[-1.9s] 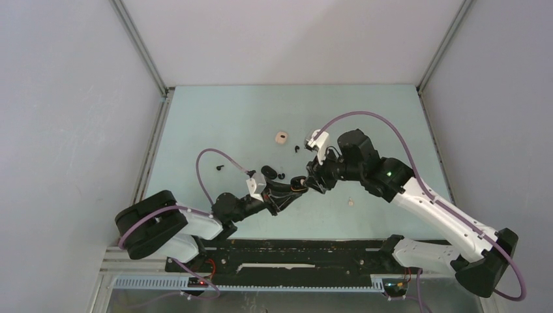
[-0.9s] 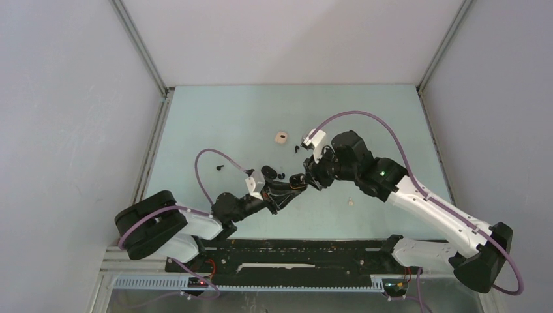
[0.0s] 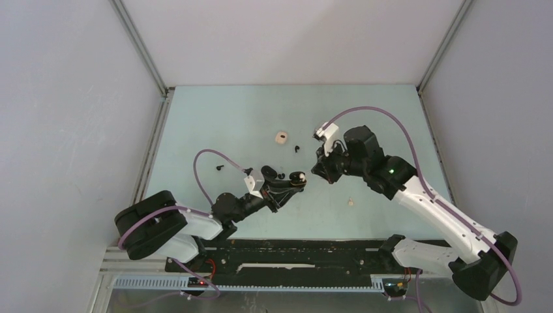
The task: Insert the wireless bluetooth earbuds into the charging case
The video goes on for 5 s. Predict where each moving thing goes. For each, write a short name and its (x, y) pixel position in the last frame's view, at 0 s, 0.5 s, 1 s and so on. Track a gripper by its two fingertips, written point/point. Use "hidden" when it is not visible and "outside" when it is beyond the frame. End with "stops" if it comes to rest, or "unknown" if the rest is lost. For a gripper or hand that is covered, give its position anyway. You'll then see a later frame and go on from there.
black charging case with gold trim: (297, 179) (297, 179) (297, 179) (295, 177) (293, 174) (282, 170) (270, 167) stops
robot's left gripper: (297, 183)/(299, 187) (297, 183)/(299, 187) (297, 183)/(299, 187) (296, 182)/(298, 185) (293, 178)/(295, 181) (282, 177)/(284, 180) (270, 171)/(273, 174) stops
robot's right gripper: (312, 170)/(312, 170) (303, 179)/(311, 171) (298, 179)/(304, 173) (301, 175)/(304, 172) (320, 154)/(320, 154) (323, 176)/(326, 170) (311, 163)/(314, 160) (297, 141)/(302, 132) (305, 146)/(303, 137) (299, 149)/(296, 142) (299, 152)/(297, 148)

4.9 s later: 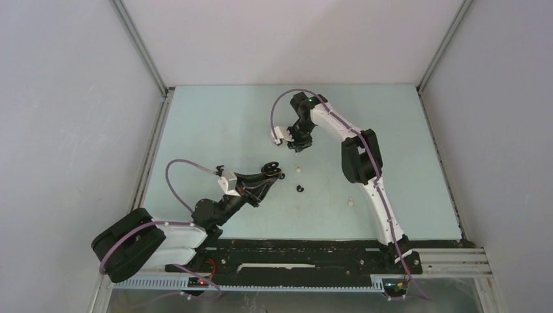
black charging case with gold trim: (271, 169) (271, 169) (274, 169) (280, 171) (285, 172) (284, 172) (281, 171) stops
black stemmed earbud: (297, 149) (304, 155) (308, 158) hidden hidden hidden hidden hidden hidden hidden hidden
robot's left gripper: (272, 173)/(275, 176) (272, 173)/(275, 176) (273, 175)/(275, 177) (279, 173)/(281, 176) (286, 177)/(288, 180) (285, 176)/(287, 179) (281, 175)/(283, 178) stops
robot's right gripper: (299, 152)/(296, 147) (301, 156)/(300, 154) (310, 144)/(310, 140) (308, 167)/(308, 163) (290, 162)/(290, 158) (282, 168)/(282, 165) (279, 168)/(279, 165) (277, 171)/(277, 167) (277, 174)/(278, 170) (277, 177)/(278, 168) (284, 190)/(283, 165)

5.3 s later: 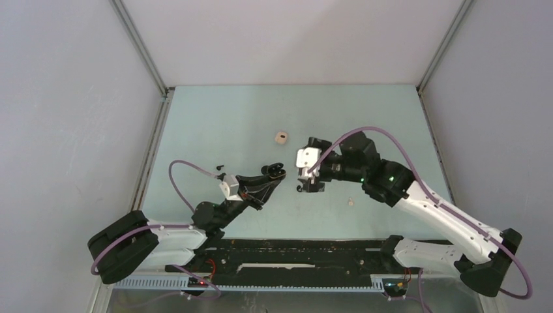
black charging case with gold trim: (276, 170) (235, 153) (214, 150) (211, 146) (218, 144) (222, 143) (221, 141) (213, 142) (215, 144) (219, 146) (227, 147)
black oval case: (269, 172) (269, 172) (269, 172) (269, 172) (269, 172) (269, 172) (269, 172) (269, 172) (269, 172) (272, 178) (279, 196)
robot's left gripper: (276, 175)/(279, 178) (241, 158)/(244, 159) (216, 155)/(220, 154) (214, 151)/(218, 151) (225, 149)/(229, 150) (228, 149)/(232, 151) (225, 147)/(229, 148) (217, 148)/(221, 149) (220, 149)/(224, 151) (223, 151)/(226, 153) (232, 153)/(235, 155)
robot's right gripper: (298, 177)/(302, 150) (316, 161)/(325, 145) (275, 167)/(281, 158) (231, 160)/(236, 151) (217, 171)/(224, 158) (212, 169)/(220, 159) (212, 166)/(218, 159) (216, 169)/(219, 164) (227, 172)/(229, 168) (266, 174)/(270, 172) (276, 177)/(279, 175)

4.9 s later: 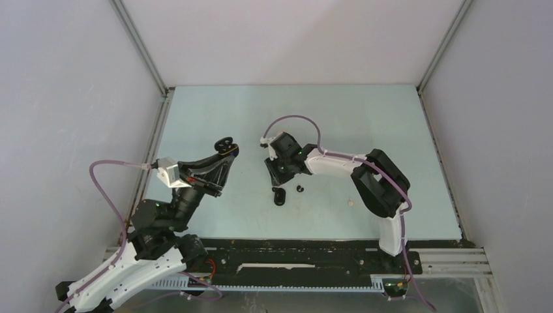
black charging case with gold trim: (226, 147) (231, 149) (235, 151) (235, 152) (236, 152) (237, 153) (239, 154) (245, 156) (254, 157) (267, 157) (281, 157)
robot's left gripper: (231, 152)/(234, 154) (240, 156)/(243, 158) (239, 157)/(242, 159) (239, 157)/(242, 159) (240, 158)/(244, 160) (240, 158)/(243, 160) (241, 159)/(245, 161) (246, 161)/(249, 163) (255, 163)/(259, 165) (273, 161)/(277, 163) (291, 163)/(293, 166)
robot's right gripper: (274, 183)/(277, 181) (281, 170)/(284, 166) (269, 180)/(269, 173) (272, 191)/(272, 185) (273, 191)/(273, 185) (274, 192)/(273, 185) (276, 188)/(276, 185) (283, 160)/(284, 157) (294, 147)/(296, 144) (313, 130)/(314, 126) (305, 141)/(307, 138)

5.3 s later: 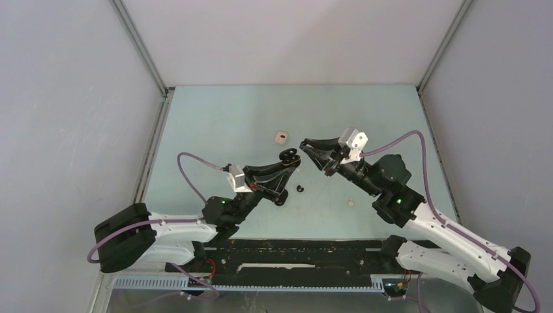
black charging case with gold trim: (289, 156) (293, 157) (295, 158) (294, 157) (294, 156) (294, 156) (294, 156) (299, 165) (307, 177) (317, 184) (328, 192)
robot's left gripper: (291, 163)/(294, 166) (295, 163)/(298, 166) (297, 164)/(299, 167) (296, 163)/(299, 167) (295, 162)/(298, 165) (295, 162)/(298, 165) (295, 162)/(298, 165) (295, 164)/(297, 168) (308, 184)/(309, 189) (322, 191)/(323, 196) (325, 198)/(326, 203)
robot's right gripper: (301, 143)/(304, 139) (301, 147)/(304, 144) (300, 150)/(302, 146) (299, 151)/(302, 148) (300, 151)/(302, 148) (299, 153)/(302, 149) (294, 160)/(304, 145) (321, 129)/(339, 106) (341, 204)/(344, 175) (340, 210)/(336, 188) (336, 207)/(331, 187)

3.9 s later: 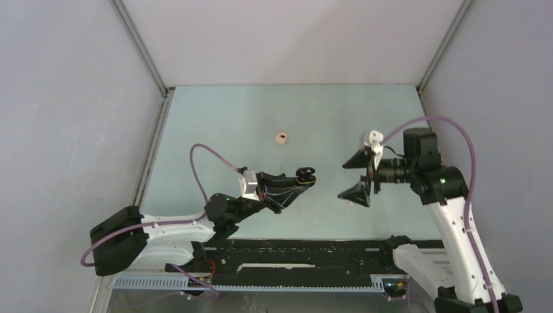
black charging case with gold trim: (305, 176) (316, 183) (326, 191) (328, 194) (311, 181) (273, 160) (265, 164) (260, 168) stops
robot's left gripper: (305, 181)/(307, 185) (321, 190)/(322, 194) (324, 198)/(325, 203) (325, 196)/(326, 200) (310, 184)/(312, 187) (271, 161)/(274, 161) (260, 165)/(263, 164) (260, 170)/(264, 168) (244, 169)/(256, 164) (263, 124)/(280, 123) (272, 131)/(287, 134)
robot's right gripper: (338, 194)/(342, 166) (340, 211)/(338, 188) (337, 207)/(332, 187) (338, 215)/(333, 193) (343, 200)/(354, 185) (343, 192)/(357, 175) stops

